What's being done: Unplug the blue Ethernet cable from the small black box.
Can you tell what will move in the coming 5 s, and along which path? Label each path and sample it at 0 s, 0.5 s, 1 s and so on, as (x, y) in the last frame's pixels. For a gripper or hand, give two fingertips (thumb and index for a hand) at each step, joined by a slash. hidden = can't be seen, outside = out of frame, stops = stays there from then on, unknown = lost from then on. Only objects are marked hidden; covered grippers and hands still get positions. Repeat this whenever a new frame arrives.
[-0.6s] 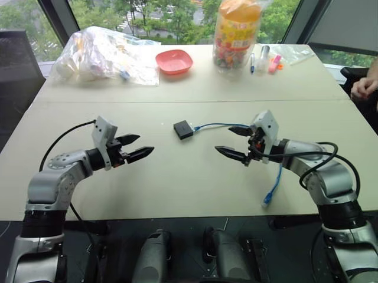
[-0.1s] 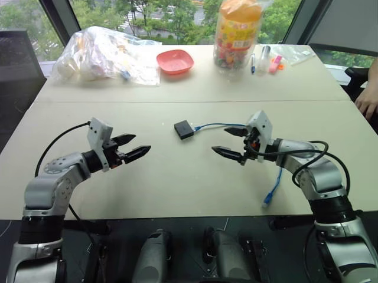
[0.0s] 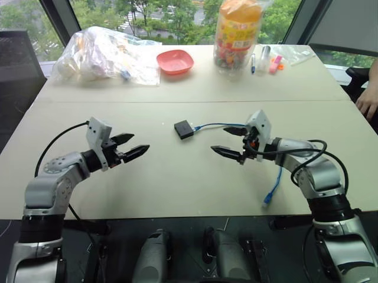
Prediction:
small black box: (184, 130) (177, 132) (170, 133) (172, 116) (180, 87) (182, 79) (182, 81) (181, 84) (183, 83) (183, 85) (184, 87)
blue Ethernet cable: (259, 138) (251, 143) (244, 149) (244, 139) (249, 122) (252, 116) (255, 116) (258, 116) stops
left gripper: (135, 135)/(150, 145) (130, 132)/(147, 143) (126, 129)/(144, 141) (141, 111)/(155, 121) (170, 87)/(175, 93) (181, 77)/(184, 81) (183, 79)/(184, 83) (186, 82)/(185, 85) (187, 81)/(186, 85) (188, 83)/(187, 86) (189, 84)/(188, 88)
right gripper: (223, 129)/(210, 147) (204, 132)/(197, 143) (186, 136)/(184, 140) (187, 119)/(187, 122) (197, 90)/(196, 94) (199, 83)/(198, 87) (196, 89)/(197, 92) (194, 95)/(195, 98) (194, 91)/(195, 95) (196, 86)/(197, 92) (197, 87)/(198, 92)
human hand on the left: (377, 110)/(368, 120) (369, 108)/(360, 116) (361, 105)/(352, 112) (359, 105)/(350, 111) (360, 107)/(352, 112) (361, 107)/(352, 113) stops
human hand on the right: outside outside (367, 104)/(361, 110) (367, 105)/(362, 111) (369, 108)/(363, 114) (368, 109)/(363, 115) (369, 109)/(363, 116) (369, 110)/(363, 116) outside outside (374, 106)/(370, 111)

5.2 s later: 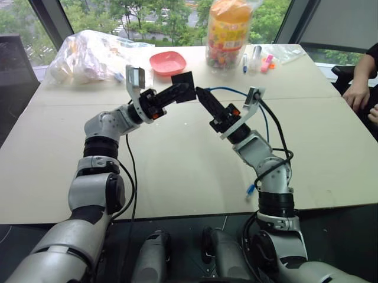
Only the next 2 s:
small black box: (184, 87) (181, 89) (180, 97) (185, 102) (191, 113)
blue Ethernet cable: (261, 117) (260, 116) (286, 123) (290, 134) (286, 140)
left gripper: (189, 85)/(188, 88) (185, 87)/(184, 90) (183, 95)/(184, 100) (185, 101)/(189, 106) (191, 107)/(201, 114)
right gripper: (196, 87)/(197, 92) (193, 88)/(194, 93) (222, 90)/(222, 94) (232, 108)/(223, 109) (231, 118)/(214, 118)

